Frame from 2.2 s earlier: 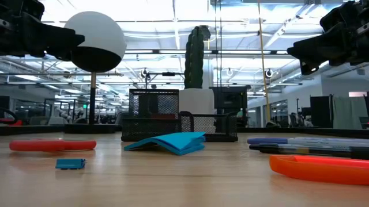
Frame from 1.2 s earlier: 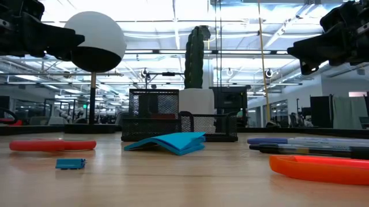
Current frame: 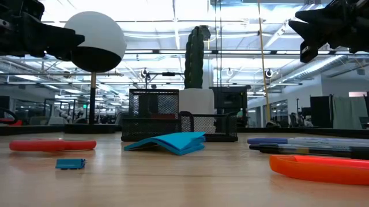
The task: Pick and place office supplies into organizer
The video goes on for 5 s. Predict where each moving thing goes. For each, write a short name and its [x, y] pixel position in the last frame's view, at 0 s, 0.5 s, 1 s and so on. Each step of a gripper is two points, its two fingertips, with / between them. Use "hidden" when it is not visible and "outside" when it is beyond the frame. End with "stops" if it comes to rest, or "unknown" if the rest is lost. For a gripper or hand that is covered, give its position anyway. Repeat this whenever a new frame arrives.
robot's right gripper: [295, 20]/[289, 26] [291, 15]/[287, 21] [278, 10]/[275, 16] [262, 33]/[261, 37] [260, 55]/[260, 57] [258, 64]/[259, 65] [264, 52]/[266, 54] [299, 63]/[300, 63] [295, 58]/[297, 60] [325, 98]/[327, 99] [330, 130]/[331, 131]

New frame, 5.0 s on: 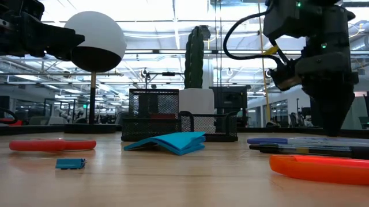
light purple pen: [334, 140] [334, 140] [334, 140] [326, 138] [289, 124] [232, 93] [193, 53] [184, 47] [176, 51] [165, 53] [166, 58]
robot's right gripper: [330, 130]/[331, 131] [341, 151]/[341, 149] [339, 150]/[338, 149] [338, 148]/[337, 148] [282, 121]/[281, 121] [224, 89]/[224, 90] [187, 44]/[187, 45] [186, 45]/[186, 46] [173, 46]/[174, 47] [167, 50]/[168, 50] [167, 54]/[168, 55]

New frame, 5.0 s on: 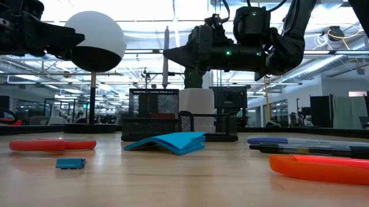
light purple pen: [166, 58] [166, 58] [163, 68] [153, 110] stops
robot's right gripper: [167, 54]/[168, 55] [167, 54]/[168, 55] [167, 53]/[168, 55] [167, 53]/[169, 56] [170, 49]/[172, 51] [191, 57]/[193, 60] [210, 74]/[212, 76] [232, 87]/[233, 88] [274, 84]/[275, 86] [312, 99]/[310, 101] [319, 115]/[317, 116]

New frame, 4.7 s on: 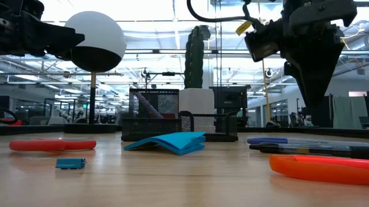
gray marker with blue cap: [307, 143] [307, 143] [307, 143] [307, 143] [306, 143] [306, 143] [306, 143] [305, 142] [304, 141] [296, 139] [266, 129]
robot's right gripper: [313, 103]/[311, 105] [315, 121]/[313, 122] [305, 131]/[303, 132] [268, 117]/[268, 118] [264, 130]/[264, 130] [269, 128]/[268, 127] [274, 150]/[272, 148] [274, 153]/[273, 152] [275, 153]/[274, 152] [268, 143]/[267, 143] [238, 124]/[238, 124]

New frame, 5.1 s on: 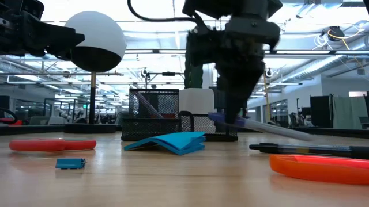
gray marker with blue cap: [259, 126] [191, 112] [138, 72] [126, 56] [137, 55] [166, 52] [168, 58] [163, 82] [154, 112] stops
robot's right gripper: [228, 121]/[227, 122] [169, 97]/[170, 98] [127, 53]/[128, 54] [120, 33]/[121, 35] [137, 36]/[138, 38] [166, 32]/[167, 34] [168, 42]/[169, 43] [168, 42]/[170, 45] [168, 41]/[170, 43] [169, 55]/[171, 57] [177, 61]/[178, 63]

